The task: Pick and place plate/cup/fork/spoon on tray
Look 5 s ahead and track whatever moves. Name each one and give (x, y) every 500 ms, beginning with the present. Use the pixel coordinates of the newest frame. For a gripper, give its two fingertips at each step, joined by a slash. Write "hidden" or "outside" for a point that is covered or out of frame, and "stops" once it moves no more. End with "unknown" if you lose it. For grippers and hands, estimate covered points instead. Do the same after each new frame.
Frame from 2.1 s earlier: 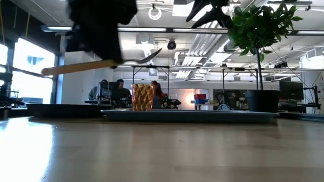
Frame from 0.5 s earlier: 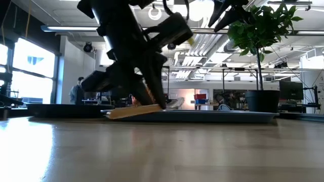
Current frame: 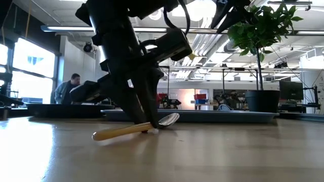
spoon with tan handle: (137, 128) (139, 131) (165, 134) (166, 134) (167, 134) (170, 135) (187, 135) (210, 135) (215, 135) stops
robot's left gripper: (148, 132)/(153, 130) (149, 132)/(163, 126) (162, 126)/(178, 117) (159, 126)/(176, 115) (155, 131)/(172, 121) (157, 130)/(174, 120) (169, 139)/(187, 129) (185, 111)/(200, 98) outside outside outside
robot's right gripper: (213, 29)/(217, 33) (214, 30)/(218, 34) (214, 30)/(218, 34) (214, 29)/(218, 34) (214, 29)/(218, 33) (214, 29)/(218, 33) (214, 29)/(218, 33) (214, 29)/(219, 33) (219, 18)/(224, 25) (226, 16)/(234, 24) outside

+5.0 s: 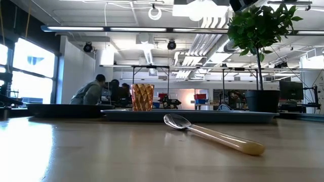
spoon with tan handle: (215, 135) (215, 135) (215, 135) (215, 135) (215, 135) (215, 135) (215, 135) (216, 135) (222, 135) stops
robot's right gripper: outside outside outside (196, 21)/(213, 32) (204, 65)/(224, 72) (200, 93)/(220, 99) (189, 118)/(210, 123) (192, 132)/(213, 136) (208, 136)/(217, 137) (211, 137)/(217, 138) (205, 129)/(209, 129)

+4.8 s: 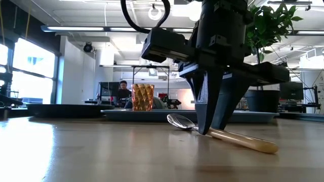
spoon with tan handle: (223, 135) (223, 134) (204, 114) (199, 92) (199, 75) (206, 69) (211, 69) (214, 83) (220, 99) (223, 91) (225, 92)
robot's left gripper: outside outside outside outside outside outside outside (128, 4)/outside (126, 10)/(128, 6) (125, 12)/(127, 8) (125, 13)/(127, 10)
robot's right gripper: (206, 131)/(210, 131) (203, 128)/(207, 129) (190, 110)/(194, 111) (187, 87)/(190, 88) (193, 74)/(196, 74) (206, 69)/(208, 68) (211, 70)/(213, 70) (216, 82)/(217, 82) (221, 99)/(222, 99) (223, 99)/(225, 99) (227, 83)/(229, 83)

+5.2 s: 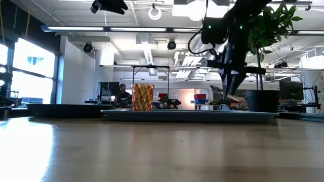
spoon with tan handle: (226, 96) (228, 99) (228, 108) (229, 111) stops
robot's right gripper: (226, 96)/(228, 96) (226, 100)/(228, 101) (227, 110)/(229, 110) (229, 115)/(231, 116) (228, 115)/(231, 116) (228, 115)/(232, 115) stops

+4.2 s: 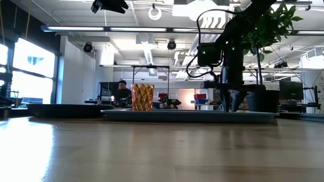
robot's left gripper: (126, 12)/(128, 9) (126, 12)/(128, 9) (126, 12)/(128, 9) (124, 10)/(126, 7) (103, 25)/(105, 22) (86, 57)/(89, 55) (78, 79)/(83, 76) (82, 96)/(86, 94) (74, 111)/(77, 112) (72, 116)/(73, 117) (76, 106)/(76, 106)
robot's right gripper: (227, 115)/(232, 116) (226, 115)/(234, 116) (224, 115)/(233, 116) (206, 89)/(213, 93) (170, 39)/(172, 46) (170, 36)/(172, 43) (170, 38)/(172, 45) (171, 40)/(173, 47) (171, 42)/(174, 49) stops

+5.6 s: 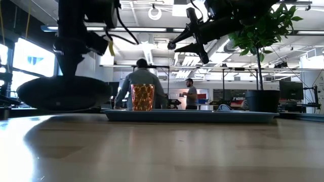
black plate: (64, 94) (76, 74) (106, 47) (123, 32) (127, 39) (131, 39) (135, 35) (137, 33) (139, 34) (142, 33) (158, 47)
robot's left gripper: (71, 86)/(71, 86) (69, 63)/(69, 63) (76, 43)/(76, 43) (78, 35)/(78, 35) (79, 44)/(79, 44) (83, 42)/(83, 42) (87, 40)/(87, 40) (89, 40)/(88, 40) (89, 39)/(89, 40) (94, 38)/(86, 41) (95, 38)/(83, 42)
robot's right gripper: (172, 44)/(174, 51) (168, 39)/(171, 46) (161, 4)/(161, 14) outside (171, 2)/(175, 10) (182, 21)/(187, 28) (179, 37)/(186, 43) (179, 44)/(185, 50) (185, 49)/(185, 49) (186, 49)/(186, 49) (194, 56)/(194, 56)

